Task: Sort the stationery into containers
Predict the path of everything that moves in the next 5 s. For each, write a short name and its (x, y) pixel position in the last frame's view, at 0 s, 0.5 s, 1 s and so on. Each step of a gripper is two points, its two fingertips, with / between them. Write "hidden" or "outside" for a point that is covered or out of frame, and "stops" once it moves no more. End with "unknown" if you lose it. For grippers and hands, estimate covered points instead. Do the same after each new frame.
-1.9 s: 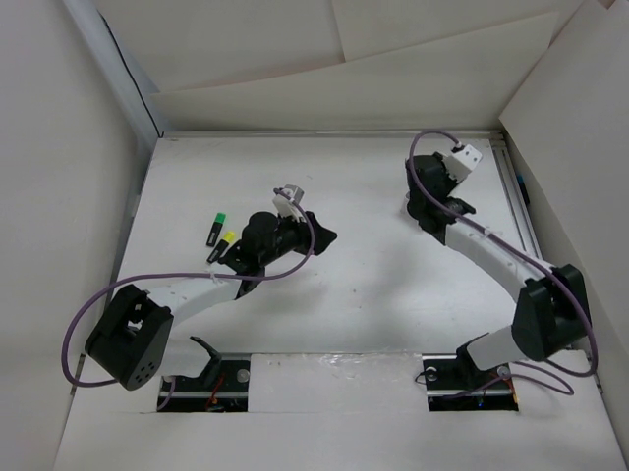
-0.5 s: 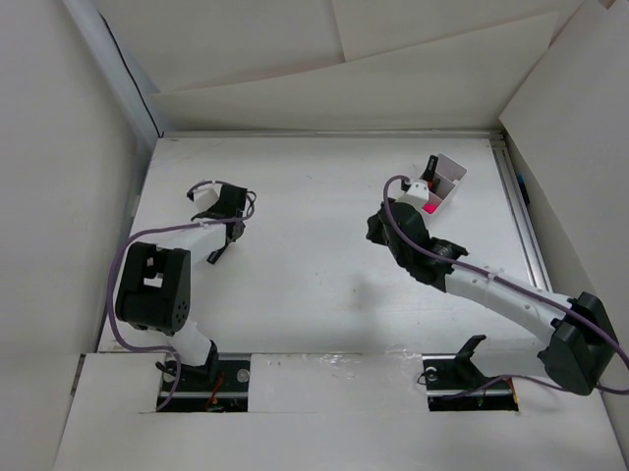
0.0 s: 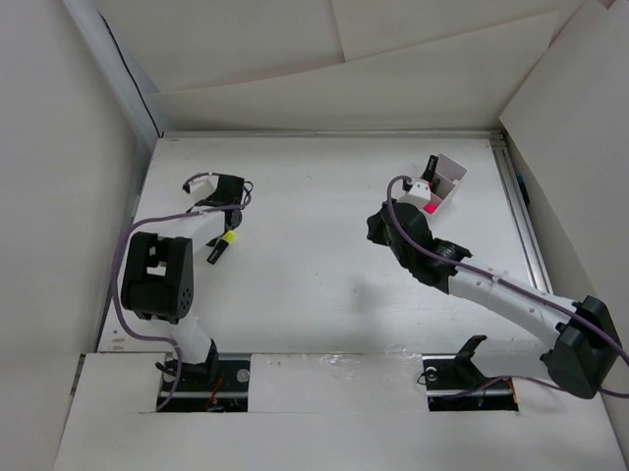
green-capped black highlighter: (216, 230) (216, 230) (216, 230) hidden (240, 215) (292, 224) (328, 231) (336, 232) (359, 218) (382, 204) hidden
left gripper: (224, 235)/(203, 227) (216, 241)/(205, 235) (217, 240)/(207, 234) (220, 221)/(209, 216) (245, 235)/(235, 228) (296, 240)/(287, 232) (330, 244)/(322, 236) (335, 246)/(326, 236) (337, 246)/(323, 230) (339, 245)/(320, 224) (341, 246)/(319, 222)
right gripper: (368, 237)/(372, 217) (370, 238)/(373, 218) (368, 236)/(369, 217) (363, 234)/(362, 216) (368, 231)/(355, 214) (359, 229)/(342, 216) (348, 228)/(331, 219) (343, 225)/(334, 219) (367, 211)/(359, 204) (392, 197)/(385, 189) (420, 192)/(414, 184)

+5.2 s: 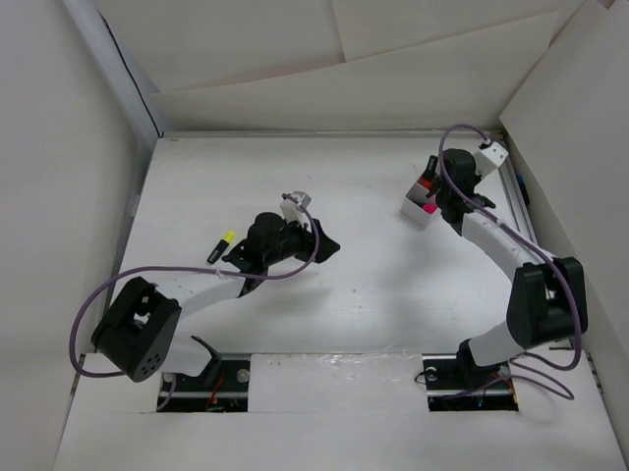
yellow-capped black highlighter: (221, 247) (221, 247) (221, 247) (221, 247) (221, 247) hidden hidden (221, 247) (221, 247) (223, 246) (232, 236)
left gripper: (341, 246)/(319, 222) (340, 246)/(318, 221) (338, 245)/(316, 219) (333, 242)/(312, 217) (307, 242)/(290, 219) (263, 257)/(246, 240) (238, 256)/(216, 262) (227, 256)/(208, 261) (218, 261)/(209, 253) (221, 260)/(212, 253) (234, 252)/(224, 245)
right gripper: (433, 192)/(428, 185) (425, 200)/(417, 194) (426, 200)/(416, 194) (429, 202)/(415, 192) (426, 210)/(411, 197) (387, 235)/(381, 215) (385, 237)/(380, 217) (385, 239)/(380, 218) (384, 239)/(380, 219) stops

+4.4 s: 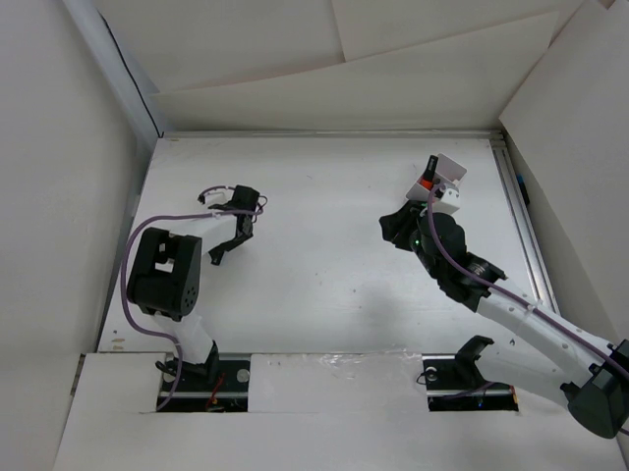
yellow-capped black highlighter: (221, 247) (231, 237) (240, 228) (282, 225) (326, 235) (344, 243) (345, 243) (391, 201) hidden hidden hidden
left gripper: (219, 261)/(210, 254) (232, 253)/(222, 247) (244, 245)/(234, 239) (288, 243)/(279, 237) (330, 251)/(321, 243) (347, 257)/(338, 247) (347, 259)/(338, 249) (356, 261)/(332, 235) (355, 263)/(330, 235) stops
right gripper: (384, 238)/(380, 219) (382, 238)/(376, 219) (380, 238)/(371, 220) (376, 241)/(363, 225) (367, 235)/(350, 224) (355, 235)/(341, 227) (351, 235)/(343, 228) (402, 193)/(395, 184) (430, 184)/(423, 178) (424, 196)/(416, 190) (422, 196)/(411, 189)

